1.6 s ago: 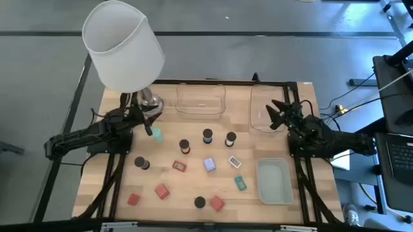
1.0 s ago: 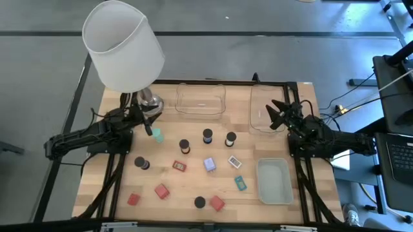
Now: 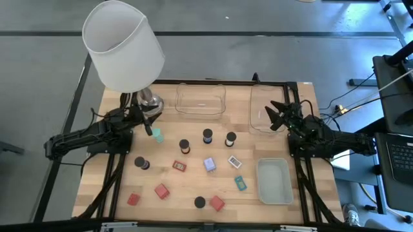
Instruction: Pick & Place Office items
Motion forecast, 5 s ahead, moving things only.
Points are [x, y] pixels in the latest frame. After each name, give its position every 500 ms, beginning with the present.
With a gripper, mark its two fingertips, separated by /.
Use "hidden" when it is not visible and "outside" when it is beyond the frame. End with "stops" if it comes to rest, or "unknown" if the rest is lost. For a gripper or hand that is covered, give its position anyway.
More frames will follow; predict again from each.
robot's right gripper: [265, 107]/[270, 102] [262, 115]/[263, 110] [267, 112]/[266, 107] [265, 109]/[265, 102] [234, 129]/[234, 117] [221, 145]/[221, 133] [222, 141]/[224, 127] [226, 141]/[230, 127] [227, 141]/[232, 129] stops

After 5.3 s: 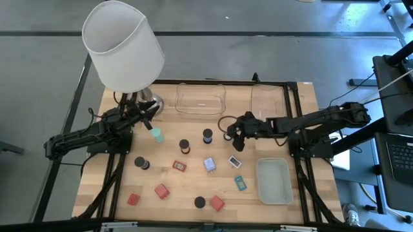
white bottle with black cap: [230, 133] [251, 109] [272, 111] hidden hidden hidden [270, 100] stops
robot's left gripper: [156, 102]/[159, 106] [156, 101]/[159, 105] [155, 100]/[158, 104] [155, 100]/[158, 104] [154, 100]/[158, 104] [155, 101]/[159, 105] [155, 101]/[159, 105] [160, 108]/[162, 113] [161, 124]/[160, 131] stops
robot's right gripper: [227, 133]/[230, 126] [249, 108]/[255, 101] [263, 104]/[270, 101] [266, 99]/[274, 98] [267, 96]/[275, 95] [265, 93]/[276, 91] [246, 95]/[255, 89] [229, 125]/[233, 114] [225, 148]/[227, 137] [228, 166]/[229, 154] [228, 167]/[231, 156]

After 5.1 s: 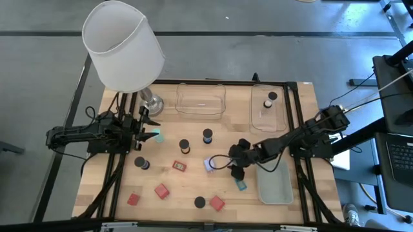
robot's left gripper: [161, 125]/[159, 133] [161, 125]/[159, 133] [161, 125]/[159, 133] [161, 125]/[159, 133] [161, 125]/[159, 133] [161, 125]/[159, 133] [161, 125]/[159, 133] [161, 120]/[160, 128] stops
robot's right gripper: [228, 167]/[231, 156] [227, 167]/[229, 155] [229, 162]/[236, 153] [228, 165]/[234, 156] [229, 163]/[235, 153] [230, 165]/[235, 156] [233, 165]/[235, 160] [241, 157]/[244, 151] [266, 174]/[271, 169] [269, 175]/[273, 171] [273, 177]/[279, 171]

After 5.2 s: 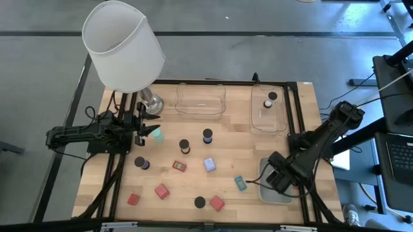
blue bottle with black cap: [207, 136] [207, 136] [207, 136] [207, 136] [207, 136] [207, 136] [207, 136] [209, 130] [228, 108] [245, 108] [262, 107]
robot's right gripper: [277, 175]/[285, 167] [251, 147]/[259, 136] [237, 130]/[246, 118] [215, 128]/[219, 114] [206, 135]/[207, 121] [203, 140]/[203, 126] [204, 139]/[206, 126] [205, 136]/[206, 128] [227, 106]/[232, 99] [255, 98]/[263, 94] [259, 96]/[267, 95]

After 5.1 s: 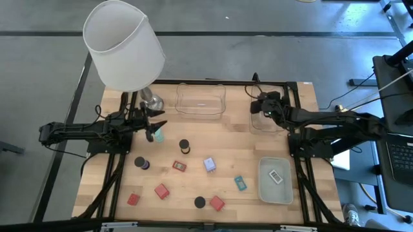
blue bottle with black cap: [266, 107] hidden hidden hidden hidden [258, 100] stops
small red rectangular item: [179, 166] [179, 166] [179, 166] [179, 166] [179, 166] [179, 166] [179, 166] [179, 166] [179, 166] [181, 163] [190, 149]
robot's left gripper: [165, 112]/[167, 121] [165, 111]/[167, 120] [165, 111]/[167, 120] [165, 113]/[167, 121] [169, 118]/[170, 128] [179, 134]/[179, 145] [182, 160]/[179, 172] [179, 161]/[177, 172] [179, 160]/[177, 171] [179, 163]/[178, 170] [188, 160]/[187, 167]
robot's right gripper: [258, 96]/[266, 95] [255, 97]/[264, 96] [254, 97]/[263, 95] [243, 94]/[254, 90] [242, 94]/[253, 88] [237, 102]/[248, 95] [236, 104]/[247, 97] [233, 112]/[243, 103] [233, 114]/[242, 105] [231, 123]/[239, 113] [229, 126]/[236, 116]

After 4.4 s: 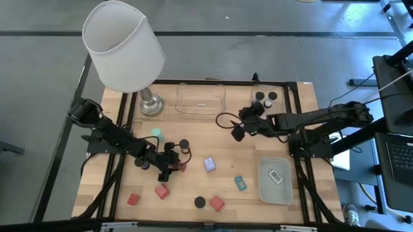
small red rectangular item: [179, 166] [188, 152] [197, 138] [204, 125] [207, 119] [211, 116] [211, 117] [211, 117] [220, 121] [249, 146] [273, 177]
robot's left gripper: [179, 162]/[178, 170] [185, 163]/[184, 169] [195, 129]/[197, 136] [204, 120]/[207, 127] [205, 116]/[208, 123] [209, 112]/[213, 119] [209, 112]/[212, 118] [209, 112]/[212, 118] [209, 117]/[213, 127] [195, 112]/[203, 120] [196, 111]/[202, 120]
robot's right gripper: [231, 121]/[239, 111] [230, 125]/[238, 115] [218, 129]/[222, 121] [217, 124]/[221, 117] [212, 118]/[216, 112] [209, 119]/[213, 112] [211, 115]/[215, 110] [212, 113]/[214, 112] [214, 113]/[216, 111] [247, 145]/[248, 143] [271, 174]/[273, 172]

